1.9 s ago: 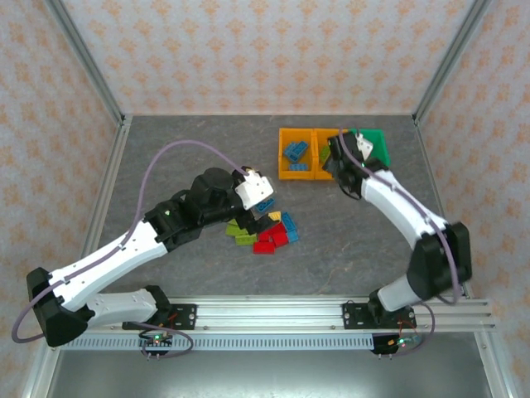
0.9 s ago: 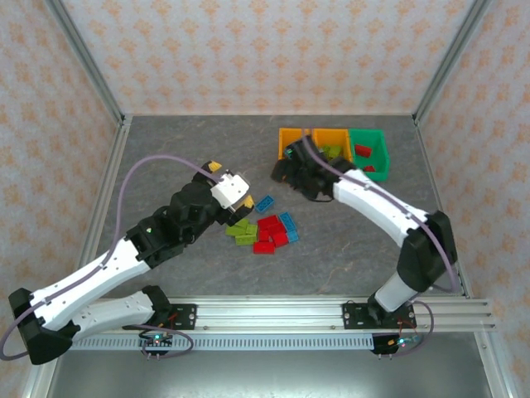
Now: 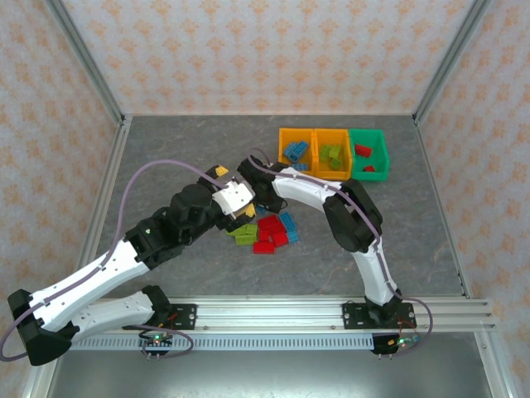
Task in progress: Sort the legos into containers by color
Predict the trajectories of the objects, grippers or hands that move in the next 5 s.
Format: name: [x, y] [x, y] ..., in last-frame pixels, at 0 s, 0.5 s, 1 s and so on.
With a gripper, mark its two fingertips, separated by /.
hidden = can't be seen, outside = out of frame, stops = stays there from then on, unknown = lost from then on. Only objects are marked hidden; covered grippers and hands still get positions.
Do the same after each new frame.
long blue lego brick: [264, 204] [265, 205] hidden hidden [305, 146] [305, 146] [305, 146] [305, 146] [305, 146] hidden hidden
long blue lego brick: [287, 221] [287, 221] [287, 221] [287, 221] [287, 221] hidden [288, 221] [290, 218] [291, 215] [298, 146] [302, 157]
robot's left gripper: [228, 173]/[250, 203] [229, 173]/[251, 204] [230, 174]/[252, 205] [231, 174]/[252, 205] [239, 182]/[256, 215] [242, 186]/[256, 220] [241, 187]/[255, 221] [241, 187]/[255, 221] [241, 187]/[255, 221] [238, 185]/[254, 217] [235, 183]/[252, 214]
robot's right gripper: [258, 201]/[272, 206] [268, 200]/[276, 203] [302, 142]/[310, 146] [291, 137]/[308, 143] [288, 198]/[309, 199] [282, 225]/[301, 223] [279, 216]/[297, 216] [284, 219]/[295, 219] [294, 212]/[299, 212] [301, 140]/[306, 142] [297, 146]/[311, 150]

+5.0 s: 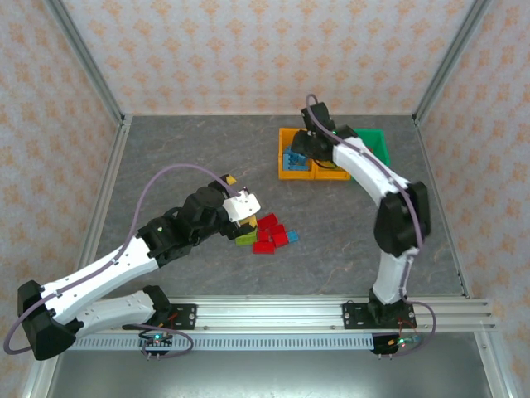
long red lego brick: [267, 222] [267, 222] hidden hidden hidden hidden hidden [363, 157] stops
robot's left gripper: [235, 183]/[252, 214] [235, 182]/[251, 214] [234, 181]/[250, 213] [234, 181]/[250, 213] [234, 181]/[250, 213] [234, 181]/[250, 213] [236, 182]/[251, 215] [237, 183]/[252, 215] [226, 165]/[251, 186] [225, 196]/[251, 199] [224, 217]/[249, 221]
robot's right gripper: [297, 145]/[311, 149] [265, 210]/[287, 208] [261, 227]/[284, 219] [260, 226]/[281, 219] [263, 222]/[281, 218] [289, 198]/[306, 200] [364, 136]/[376, 147] [354, 144]/[373, 161] [293, 222]/[317, 225] [294, 225]/[318, 227] [298, 229]/[322, 231]

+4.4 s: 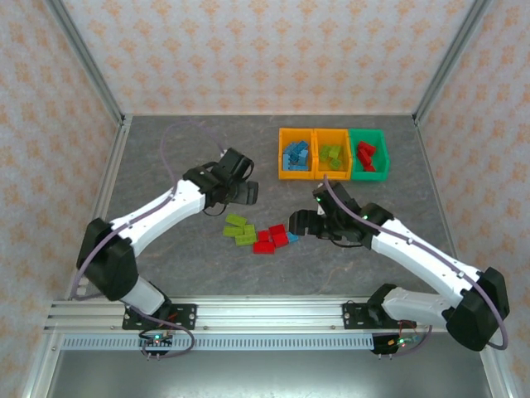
lime green lego brick: [236, 221] hidden hidden hidden hidden hidden hidden [328, 157] stops
robot's left gripper: [224, 188]/[250, 192] [221, 216]/[247, 220] [226, 220]/[246, 223] [227, 217]/[245, 219] [286, 167]/[304, 170] [317, 146]/[337, 152] [305, 146]/[328, 154] [215, 182]/[241, 202] [215, 212]/[231, 244] [214, 215]/[229, 247] [214, 216]/[229, 248]
robot's right gripper: [293, 225]/[317, 228] [297, 228]/[321, 231] [298, 229]/[322, 232] [297, 227]/[321, 230] [318, 205]/[343, 214] [335, 208]/[360, 219] [333, 212]/[358, 222] [283, 225]/[309, 224] [269, 230]/[291, 225] [267, 230]/[283, 227] [272, 230]/[285, 227]

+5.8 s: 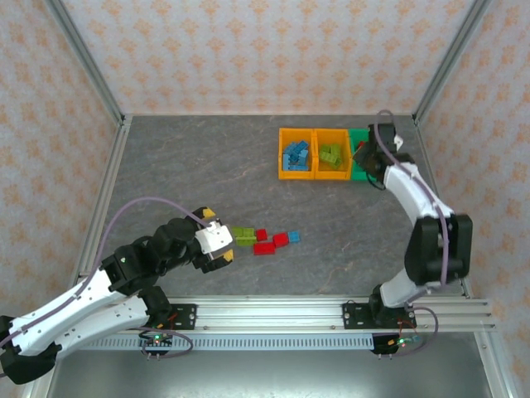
small blue lego brick: [294, 237] [294, 237] [294, 237] [294, 238] [294, 238] hidden hidden [287, 144] stops
robot's left gripper: [215, 216]/[231, 249] [217, 217]/[232, 249] [219, 219]/[233, 251] [218, 217]/[232, 250] [218, 217]/[232, 250] [217, 217]/[231, 249] [217, 217]/[231, 249] [215, 217]/[230, 249] [213, 203]/[240, 223] [210, 222]/[238, 220] [215, 231]/[238, 226]
robot's right gripper: [362, 156]/[370, 163] [360, 148]/[376, 162] [301, 221]/[323, 228] [291, 223]/[308, 239] [293, 235]/[301, 246] [303, 216]/[309, 222] [303, 146]/[311, 148] [293, 145]/[312, 150] [284, 211]/[312, 210] [287, 216]/[315, 217] [288, 215]/[316, 217]

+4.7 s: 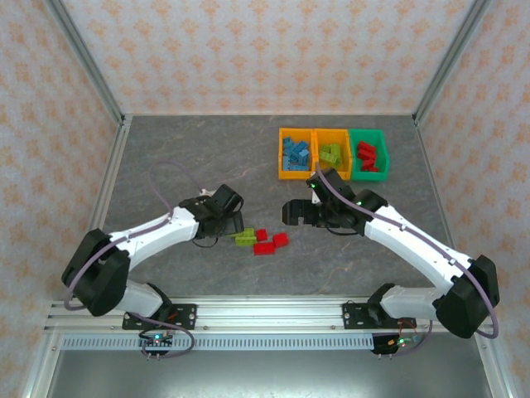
lime green lego brick: [233, 231] [226, 234] [221, 237] [215, 245] [214, 248] [214, 249] [214, 249] hidden hidden hidden [330, 149]
robot's left gripper: [209, 228]/[235, 224] [210, 235]/[229, 228] [200, 233]/[224, 225] [204, 238]/[229, 236] [204, 240]/[230, 237] [196, 254]/[217, 239] [207, 251]/[217, 244] [230, 227]/[238, 225] [301, 165]/[310, 165] [323, 144]/[338, 147] [293, 157]/[310, 159]
robot's right gripper: [287, 215]/[316, 216] [288, 215]/[316, 217] [286, 217]/[315, 220] [284, 214]/[313, 217] [284, 214]/[312, 217] [284, 214]/[312, 217] [284, 213]/[313, 217] [277, 211]/[303, 214] [323, 192]/[350, 203] [331, 203]/[359, 215] [332, 205]/[361, 216]

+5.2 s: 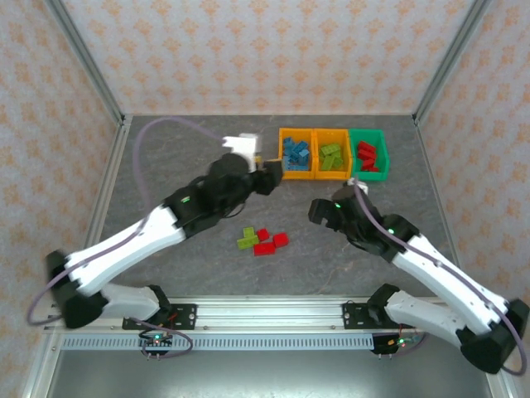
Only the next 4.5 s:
red lego brick: [280, 240] hidden hidden hidden hidden [373, 153] [373, 153] hidden hidden hidden
robot's left gripper: [260, 159]/[279, 161] [206, 202]/[234, 225] [214, 216]/[233, 246] stops
robot's right gripper: [316, 208]/[346, 215] [272, 239]/[298, 237] [275, 235]/[286, 234] [322, 187]/[333, 190] [368, 142]/[381, 152] [336, 157]/[356, 169] [262, 240]/[288, 238] [254, 250]/[273, 246] [270, 230]/[285, 229] [359, 154]/[371, 162]

